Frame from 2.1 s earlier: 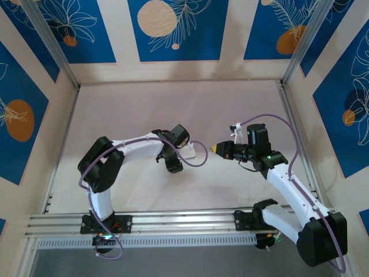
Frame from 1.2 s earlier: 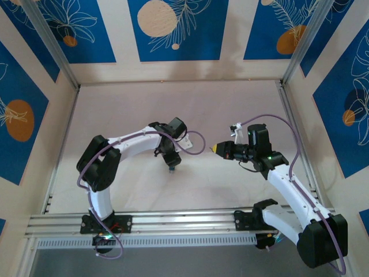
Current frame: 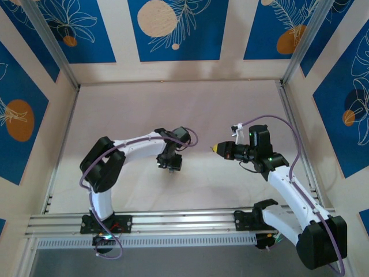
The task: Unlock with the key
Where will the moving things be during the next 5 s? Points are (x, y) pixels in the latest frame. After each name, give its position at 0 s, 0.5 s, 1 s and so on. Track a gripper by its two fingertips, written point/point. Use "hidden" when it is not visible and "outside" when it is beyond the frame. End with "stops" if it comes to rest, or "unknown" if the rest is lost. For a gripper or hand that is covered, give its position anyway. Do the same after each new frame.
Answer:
robot's left gripper: (168, 168)/(176, 169) (168, 169)/(174, 170) (169, 168)/(173, 170) (171, 166)/(173, 167) (181, 156)/(183, 158) (186, 161)/(187, 164) (185, 161)/(186, 164) (186, 163)/(187, 165) stops
robot's right gripper: (215, 148)/(215, 148) (215, 148)/(215, 148) (215, 149)/(215, 149) (214, 150)/(214, 150) (206, 155)/(206, 155) (201, 157)/(202, 157) (198, 163)/(198, 163) (197, 162)/(197, 161) (196, 162)/(197, 162) (196, 163)/(196, 163) (195, 165)/(195, 165)

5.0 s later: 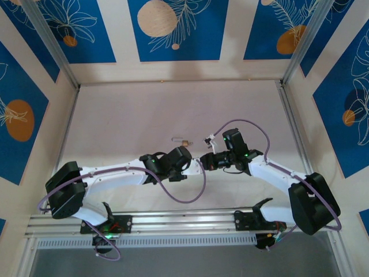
robot's right gripper: (195, 165)/(195, 165) (196, 163)/(196, 163) (195, 164)/(195, 164) (194, 165)/(194, 165) (194, 166)/(194, 166) (193, 166)/(194, 166) (193, 167)/(193, 167) (191, 168)/(191, 168) (190, 168)/(190, 168) (190, 165)/(193, 164) (196, 157)/(200, 157)

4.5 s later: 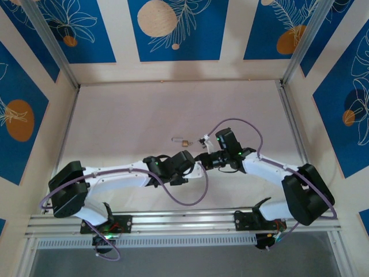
robot's left gripper: (185, 169)/(186, 171) (188, 166)/(188, 168) (188, 165)/(188, 166) (187, 163)/(188, 165) (187, 163)/(187, 165) (187, 163)/(187, 165) (187, 160)/(187, 161) (186, 158)/(186, 159) (186, 158)/(186, 159) (189, 160)/(189, 161) (189, 162)/(190, 164)
robot's right gripper: (190, 165)/(193, 164) (196, 157)/(200, 157) (196, 161)/(198, 162) (195, 162)/(196, 162) (194, 161)/(195, 162) (194, 161)/(194, 162) (192, 159)/(193, 159) (191, 158)/(191, 158) (190, 158)/(192, 159) (194, 159)/(198, 161) (195, 161)/(199, 162)

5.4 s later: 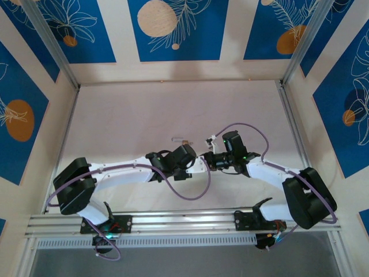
robot's left gripper: (190, 164)/(190, 165) (189, 165)/(190, 166) (170, 139)/(179, 152) (177, 152)/(188, 160) (178, 155)/(188, 159) (174, 152)/(184, 156) (150, 143)/(165, 147) (146, 144)/(161, 148) (141, 141)/(161, 147) (129, 134)/(151, 136) (116, 130)/(140, 134)
robot's right gripper: (193, 164)/(196, 164) (193, 164)/(194, 164) (194, 159)/(195, 160) (196, 157)/(196, 158) (196, 156)/(196, 156) (193, 157)/(194, 157) (188, 160)/(189, 160) (188, 163)/(188, 163) (188, 160)/(194, 163) (197, 138)/(211, 140) (199, 122)/(218, 116)

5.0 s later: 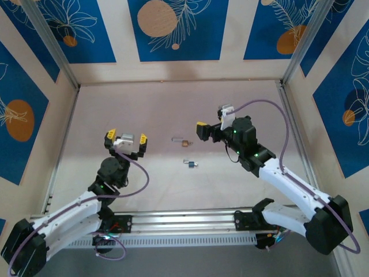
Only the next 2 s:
robot's left gripper: (116, 130)/(140, 134) (108, 138)/(129, 140) (111, 130)/(131, 133) stops
robot's right gripper: (199, 123)/(218, 116) (228, 137)/(246, 133) (232, 130)/(250, 127) stops

